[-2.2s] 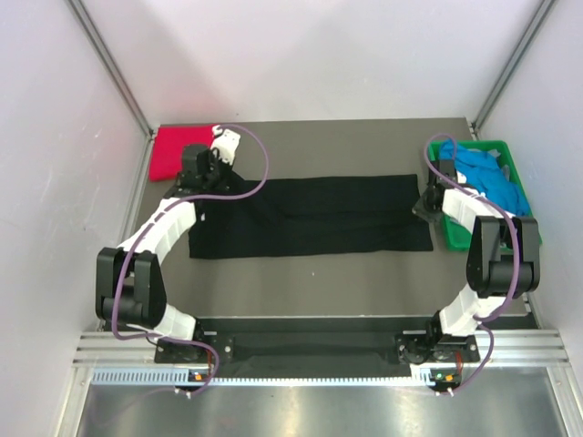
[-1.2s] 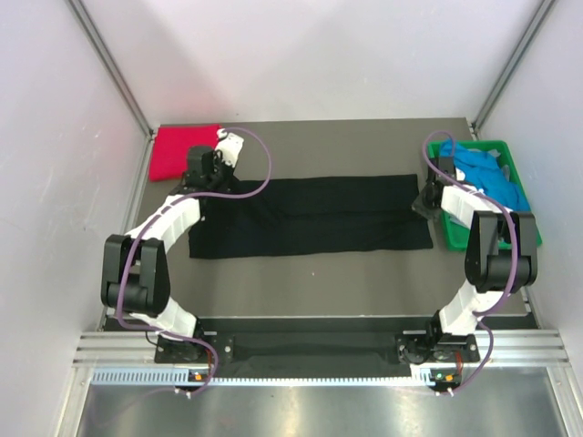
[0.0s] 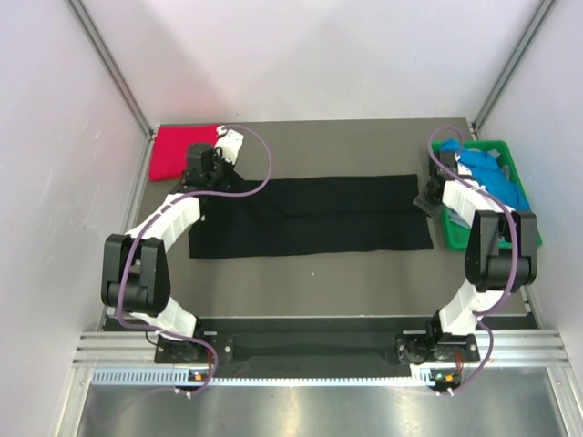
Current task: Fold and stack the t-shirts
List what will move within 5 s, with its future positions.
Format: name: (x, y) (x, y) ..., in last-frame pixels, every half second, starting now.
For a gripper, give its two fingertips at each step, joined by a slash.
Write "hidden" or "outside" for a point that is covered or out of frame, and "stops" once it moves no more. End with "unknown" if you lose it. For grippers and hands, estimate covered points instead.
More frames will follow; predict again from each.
robot's left gripper: (227, 169)/(227, 169) (228, 167)/(228, 167) (228, 166)/(228, 166) (224, 165)/(224, 165) (222, 168)/(222, 168) (222, 170)/(222, 170) (229, 169)/(229, 169) (241, 168)/(241, 168) (248, 170)/(248, 170) (248, 180)/(248, 180) (242, 200)/(242, 200)
robot's right gripper: (421, 210)/(425, 213) (423, 211)/(427, 214) (427, 214)/(427, 214) (428, 214)/(428, 214) (428, 212)/(428, 212) (427, 209)/(427, 209) (424, 200)/(429, 204) (393, 219)/(398, 221) (388, 215)/(392, 218) (373, 208)/(379, 211) (305, 180)/(312, 181)

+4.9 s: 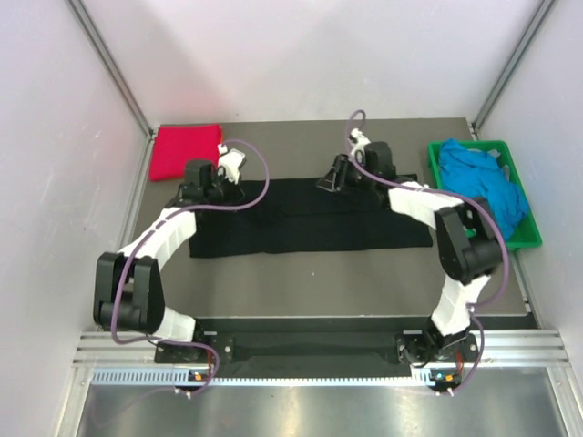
robot's left gripper: (243, 195)/(243, 195) (241, 212)/(241, 212) (229, 214)/(229, 214) (222, 213)/(222, 213) (219, 213)/(219, 213) (219, 213)/(219, 213) (218, 211)/(218, 211) (219, 202)/(219, 202) (223, 183)/(223, 183) (233, 174)/(233, 174) (234, 169)/(234, 169)
robot's right gripper: (318, 184)/(326, 185) (274, 188)/(281, 188) (252, 190)/(258, 189) (252, 191)/(258, 190) (251, 192)/(257, 191) (250, 194)/(257, 193) (255, 196)/(255, 196) (265, 193)/(265, 193) (273, 189)/(273, 189) (280, 183)/(280, 183) (282, 181)/(282, 181)

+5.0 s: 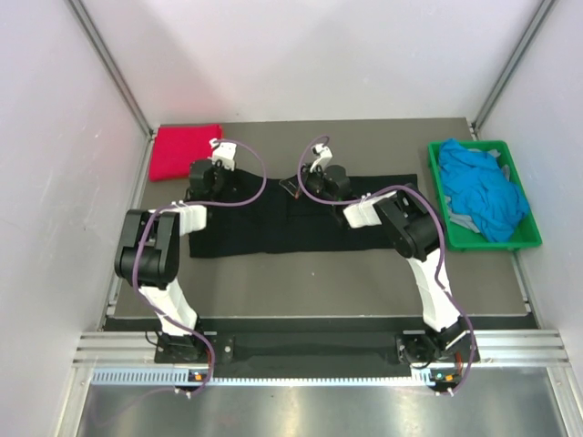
robot's left gripper: (234, 169)/(234, 169) (236, 171)/(236, 171) (235, 182)/(235, 182) (232, 194)/(232, 194) (228, 209)/(228, 209) (217, 205)/(221, 206) (229, 209)/(232, 209) (227, 198)/(229, 198) (223, 206)/(226, 206) (220, 207)/(223, 206) (226, 207)/(227, 207)
robot's right gripper: (282, 181)/(282, 181) (282, 185)/(282, 185) (282, 185)/(282, 185) (278, 205)/(278, 205) (276, 217)/(276, 217) (274, 218)/(279, 217) (274, 220)/(276, 220) (277, 220)/(281, 220) (272, 208)/(280, 206) (277, 210)/(285, 207) (281, 210)/(285, 208)

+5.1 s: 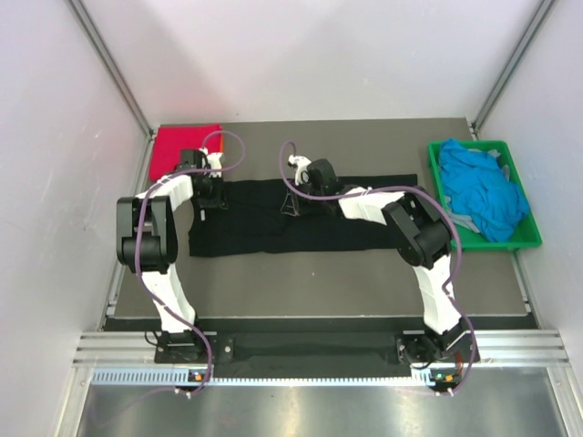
robot's left gripper: (227, 207)/(227, 207) (227, 206)/(227, 206) (225, 205)/(226, 205) (222, 201)/(226, 201) (222, 197)/(227, 198) (224, 202)/(230, 203) (228, 202)/(228, 202) (231, 200)/(231, 200) (232, 194)/(232, 194) (231, 194)/(234, 195) (219, 184)/(227, 185)
robot's right gripper: (282, 210)/(283, 210) (287, 213)/(287, 213) (286, 211)/(286, 211) (286, 211)/(286, 211) (286, 211)/(286, 211) (286, 210)/(286, 210) (287, 211)/(287, 211) (288, 213)/(288, 213) (289, 212)/(289, 212) (291, 214)/(291, 213) (294, 202)/(298, 202)

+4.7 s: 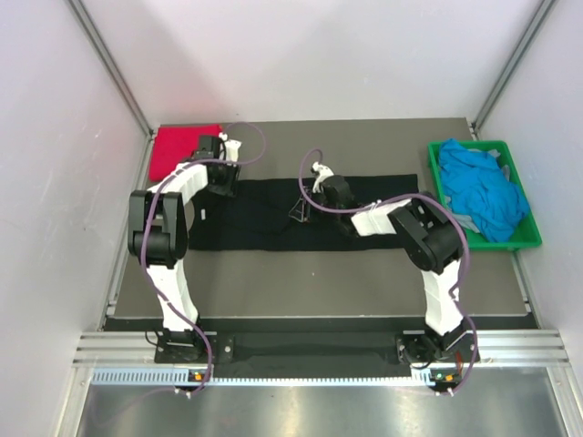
robot's left gripper: (227, 192)/(235, 194) (209, 198)/(217, 198) (200, 230)/(206, 227) (194, 242)/(199, 239) (190, 240)/(196, 236) (199, 224)/(205, 221) (214, 242)/(219, 239) (205, 246)/(211, 243) (192, 245)/(198, 242) (183, 211)/(192, 207) (220, 212)/(227, 209)
robot's right gripper: (291, 212)/(296, 212) (298, 208)/(298, 208) (283, 234)/(283, 234) (286, 239)/(286, 239) (291, 239)/(291, 239) (291, 238)/(291, 238) (252, 236)/(252, 236) (253, 250)/(253, 250) (255, 250)/(255, 250) (263, 242)/(264, 242) (359, 212)/(362, 212)

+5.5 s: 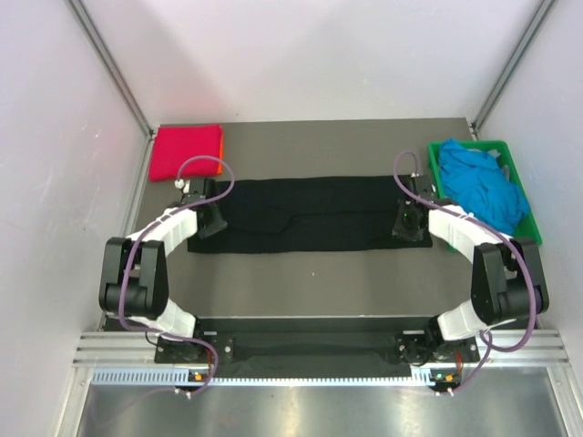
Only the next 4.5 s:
robot's left gripper: (213, 232)/(220, 229) (210, 236)/(217, 232) (209, 235)/(216, 231) (205, 216)/(212, 212) (222, 213)/(229, 210) (224, 213)/(230, 210) (224, 213)/(230, 210) (224, 213)/(230, 210) (230, 207)/(236, 204) (235, 203)/(242, 200)
robot's right gripper: (397, 236)/(400, 237) (419, 247)/(421, 248) (427, 248)/(428, 249) (424, 234)/(428, 237) (411, 212)/(418, 215) (421, 239)/(429, 245) (429, 243)/(436, 250) (431, 248)/(431, 248) (436, 264)/(436, 264) (440, 267)/(443, 270)

